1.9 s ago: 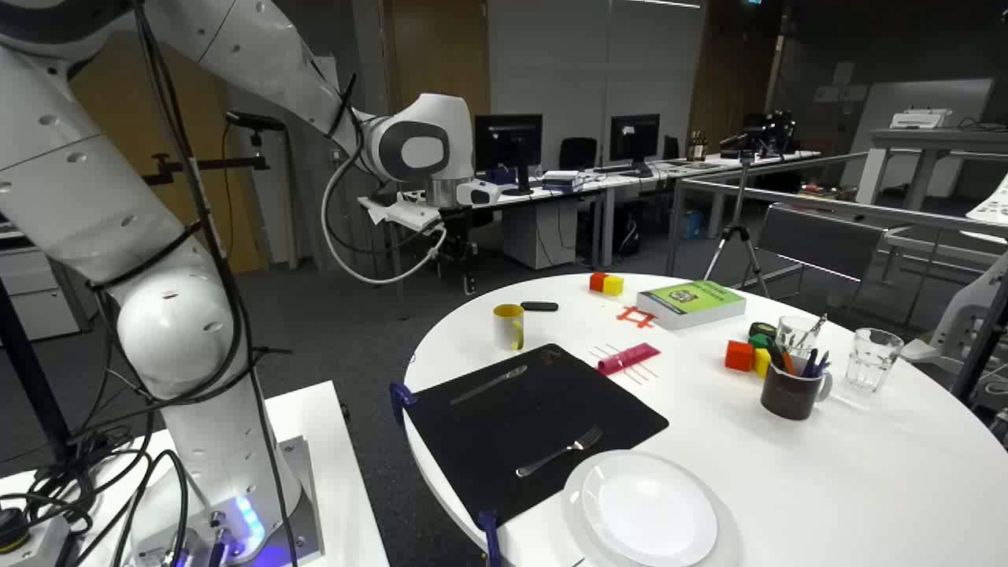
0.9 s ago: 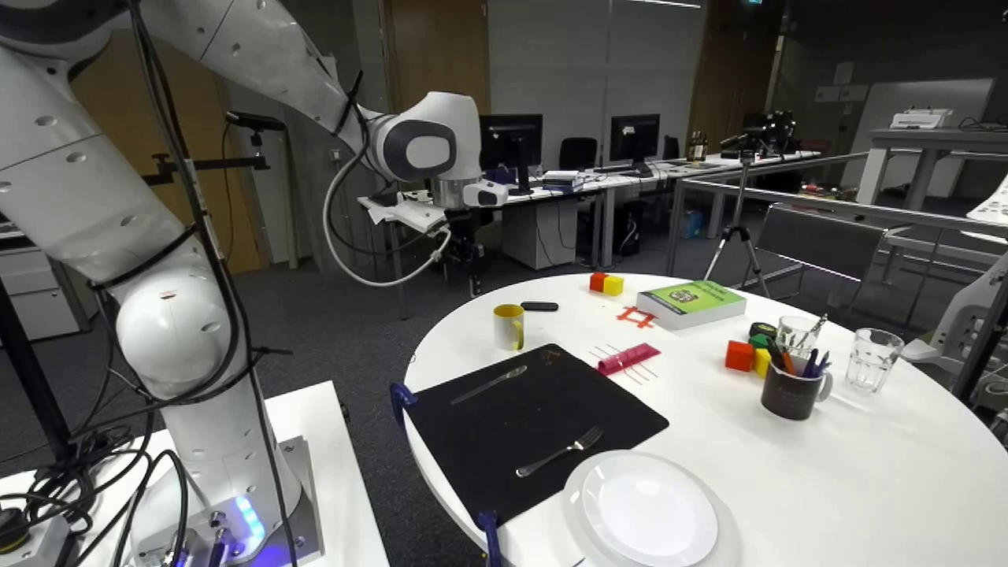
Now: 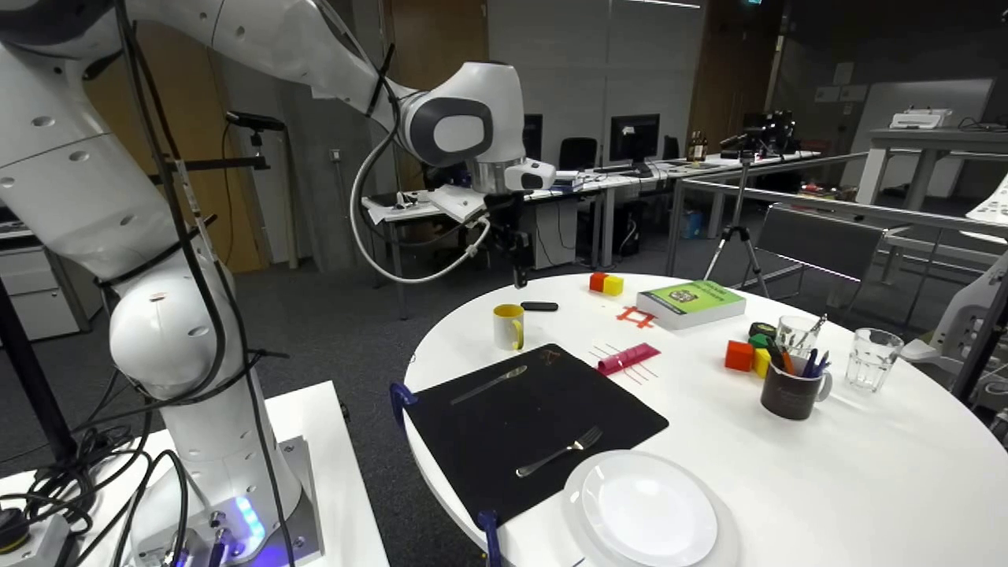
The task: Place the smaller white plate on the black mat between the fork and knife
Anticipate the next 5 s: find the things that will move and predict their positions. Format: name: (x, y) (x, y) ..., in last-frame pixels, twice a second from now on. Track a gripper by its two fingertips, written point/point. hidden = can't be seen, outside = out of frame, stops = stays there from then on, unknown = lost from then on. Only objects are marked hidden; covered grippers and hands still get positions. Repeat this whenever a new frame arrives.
gripper: (522, 287)/(497, 269) (553, 297)/(525, 277) (576, 313)/(542, 290) (593, 330)/(551, 303) (610, 351)/(566, 316) (620, 362)/(579, 319) (635, 381)/(595, 330) (649, 407)/(609, 351) (660, 434)/(620, 374) (671, 466)/(631, 401) (689, 502)/(648, 429)

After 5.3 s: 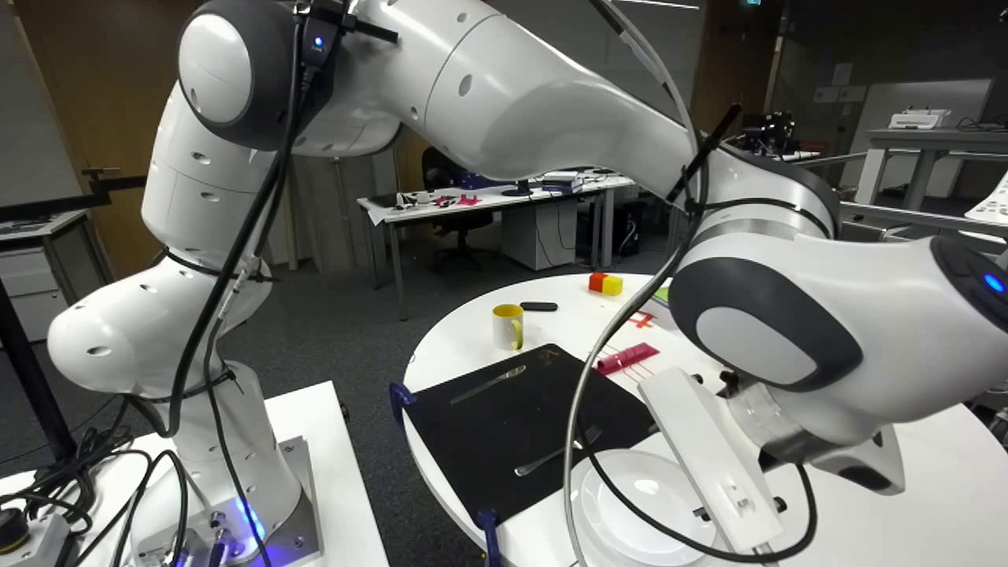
gripper: (699, 514)/(656, 438) (700, 512)/(657, 436) (690, 510)/(650, 437) (684, 517)/(646, 446) (713, 541)/(671, 464) (716, 542)/(676, 466) (719, 546)/(679, 468) (719, 544)/(679, 468) (728, 532)/(687, 460) (741, 547)/(699, 476) (744, 551)/(703, 481)

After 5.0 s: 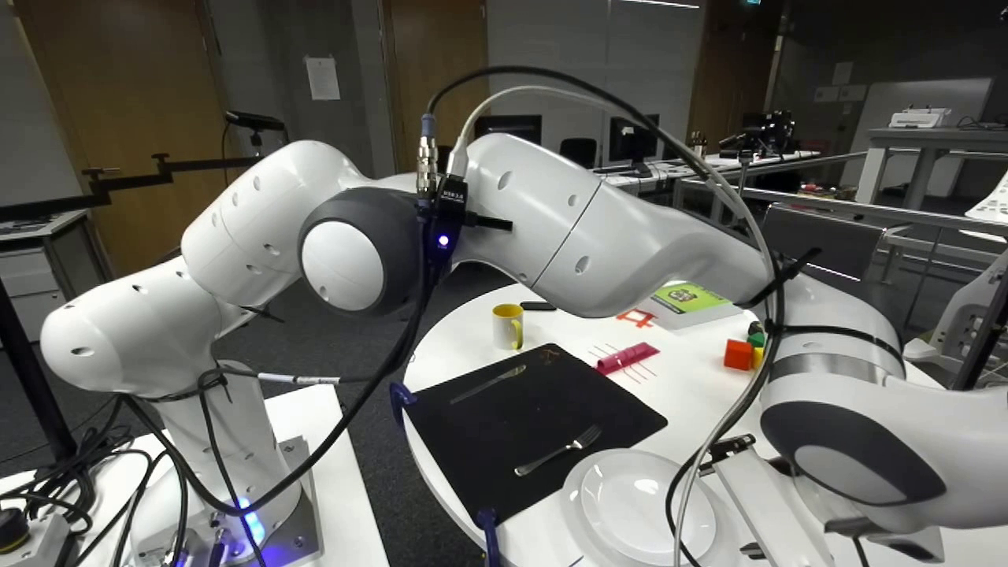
small white plate: (647, 507) (647, 507) (647, 507) (647, 507) (647, 507) (647, 507) (647, 507) (643, 504) (636, 500) (623, 480) (617, 469)
gripper: (744, 551)/(703, 481) (733, 555)/(695, 485) (722, 550)/(686, 482) (712, 549)/(678, 482) (712, 553)/(677, 486) (711, 558)/(675, 491) (704, 555)/(670, 489) (697, 555)/(663, 489) (689, 552)/(661, 499) (665, 528)/(658, 514) (661, 505)/(660, 503)

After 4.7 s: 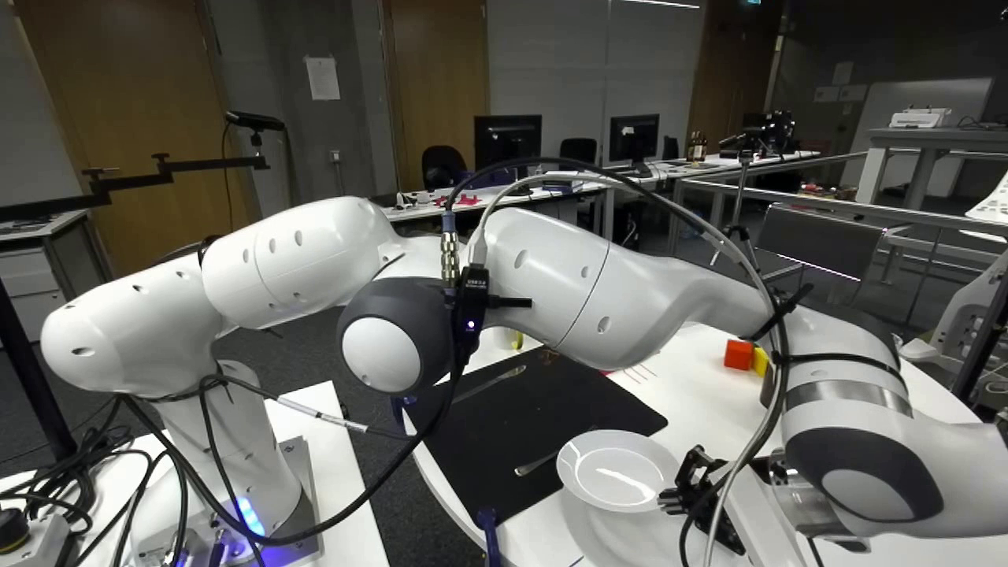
small white plate: (617, 471) (618, 467) (625, 463) (631, 446) (639, 421) (646, 390) (628, 381) (591, 394) (579, 401) stops
gripper: (660, 508)/(659, 506) (661, 506)/(660, 504) (670, 498)/(668, 496) (677, 479)/(676, 477) (687, 453)/(686, 451) (697, 417)/(695, 415) (673, 403)/(672, 402) (632, 418)/(631, 416) (618, 424)/(617, 422) stops

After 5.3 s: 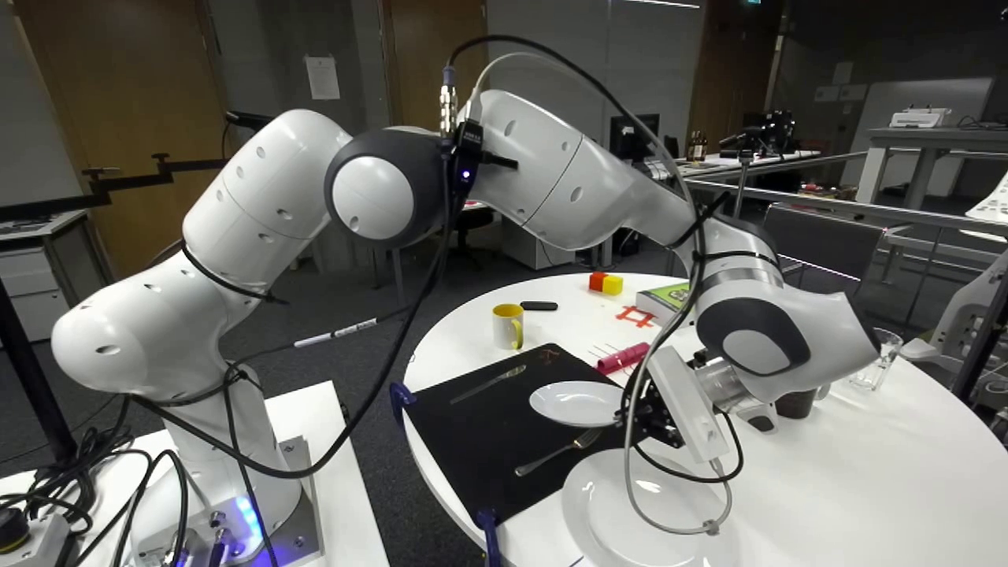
small white plate: (578, 403) (575, 400) (573, 397) (562, 397) (550, 398) (539, 398) (528, 398) (519, 401) stops
gripper: (617, 426)/(616, 424) (614, 420)/(613, 419) (611, 416)/(610, 414) (597, 415)/(596, 414) (585, 417)/(584, 416) (573, 418)/(572, 416) (561, 418)/(560, 417) (554, 421)/(553, 420) stops

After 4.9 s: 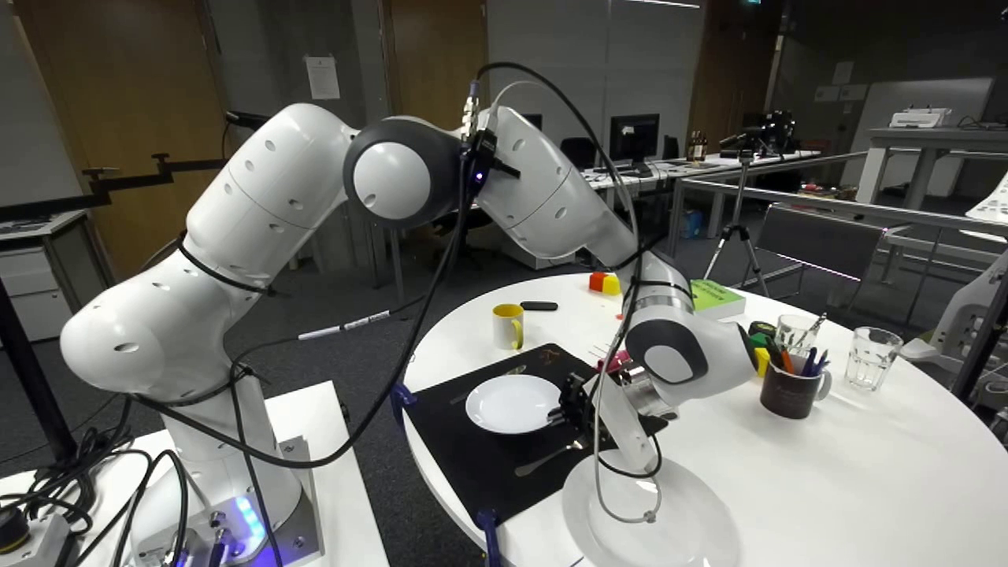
gripper: (549, 423)/(549, 422) (552, 425)/(551, 424) (548, 428)/(547, 427) (552, 431)/(551, 429) (555, 432)/(554, 430) (555, 432)/(554, 430) (553, 430)/(553, 428) (559, 439)/(545, 418) (575, 437)/(549, 398) (580, 424)/(553, 388) (586, 423)/(556, 388)

